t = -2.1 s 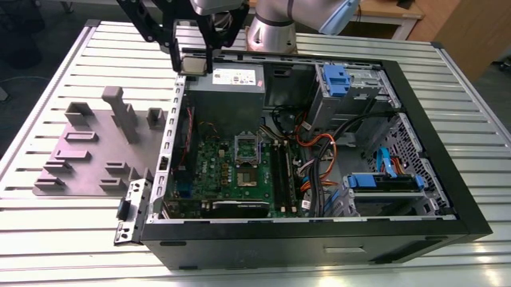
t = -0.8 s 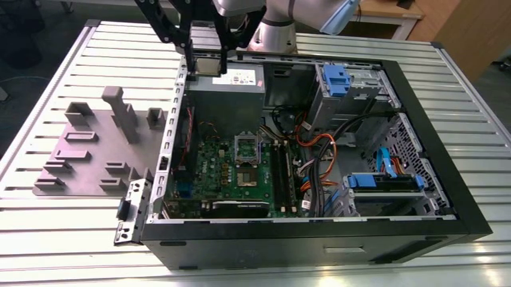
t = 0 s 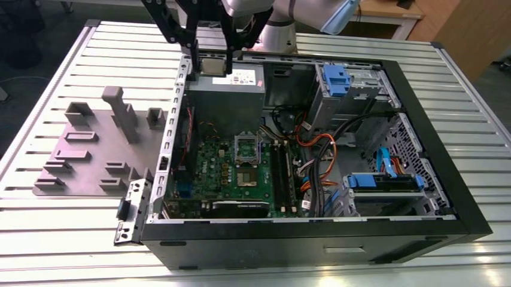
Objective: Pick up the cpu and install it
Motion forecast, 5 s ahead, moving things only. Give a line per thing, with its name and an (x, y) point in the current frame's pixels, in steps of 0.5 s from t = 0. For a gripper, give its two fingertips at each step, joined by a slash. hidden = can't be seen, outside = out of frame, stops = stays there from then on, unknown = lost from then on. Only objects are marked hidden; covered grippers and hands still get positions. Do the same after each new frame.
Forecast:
square silver CPU chip: (213, 67) (213, 67) (214, 67) (215, 67) (221, 67) (228, 68) (234, 68) (240, 68) stops
gripper: (228, 72)/(200, 71) (229, 72)/(201, 71) (229, 72)/(201, 71) (229, 72)/(201, 71) (235, 72)/(207, 71) (246, 72)/(218, 71) (253, 72)/(226, 71) (255, 73)/(228, 71) stops

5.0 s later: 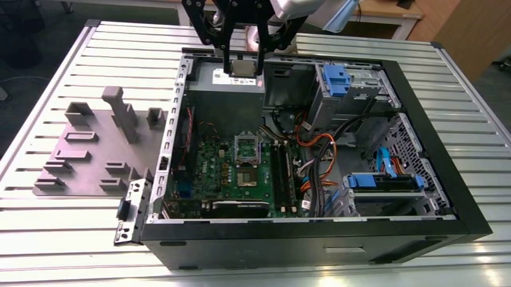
square silver CPU chip: (244, 69) (244, 69) (245, 69) (246, 70) (246, 71) (246, 72) (246, 73) (246, 74) (246, 75) (246, 77) (245, 80)
gripper: (257, 73)/(230, 71) (257, 73)/(230, 72) (259, 74)/(231, 73) (260, 74)/(233, 73) (260, 76)/(233, 75) (260, 76)/(233, 75) (260, 77)/(233, 76) (260, 79)/(233, 77) (260, 79)/(233, 78) (259, 82)/(233, 81) (259, 85)/(233, 84)

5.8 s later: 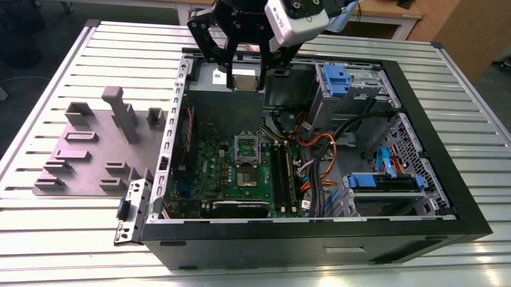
gripper: (259, 87)/(233, 86) (259, 87)/(233, 86) (259, 88)/(233, 87) (259, 89)/(233, 88) (259, 90)/(233, 89) (259, 90)/(233, 89) (259, 90)/(233, 89) (259, 90)/(233, 90) (259, 92)/(233, 91) (259, 95)/(233, 94) (258, 98)/(233, 97)

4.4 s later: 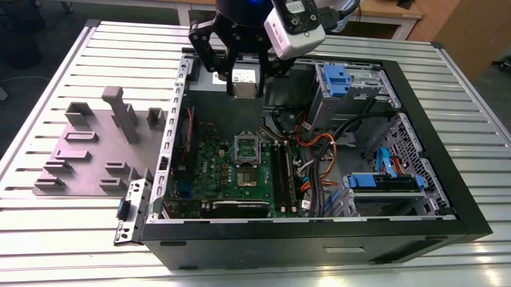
square silver CPU chip: (245, 90) (245, 93) (245, 95) (245, 95) (245, 96) (245, 97) stops
gripper: (259, 94)/(233, 94) (258, 97)/(233, 97) (258, 99)/(233, 99) (259, 100)/(233, 99) (259, 100)/(234, 100) (259, 101)/(234, 100) stops

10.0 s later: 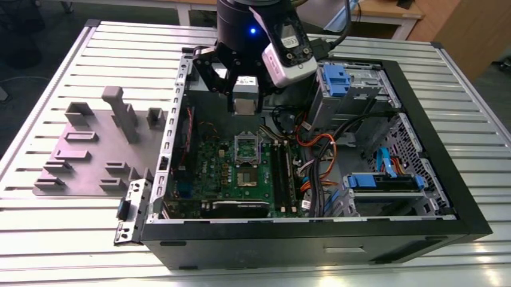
square silver CPU chip: (245, 107) (245, 107) (245, 107) (245, 108) (245, 110) (245, 111) (244, 113) (244, 115) (244, 116) (245, 120) (245, 122)
gripper: (258, 110)/(234, 110) (258, 110)/(234, 110) (258, 111)/(234, 110) (258, 111)/(234, 111) (258, 113)/(234, 113) (258, 115)/(234, 115) (257, 117)/(234, 117) (257, 118)/(234, 118) (257, 119)/(234, 119) (257, 123)/(234, 122) (258, 127)/(236, 127)

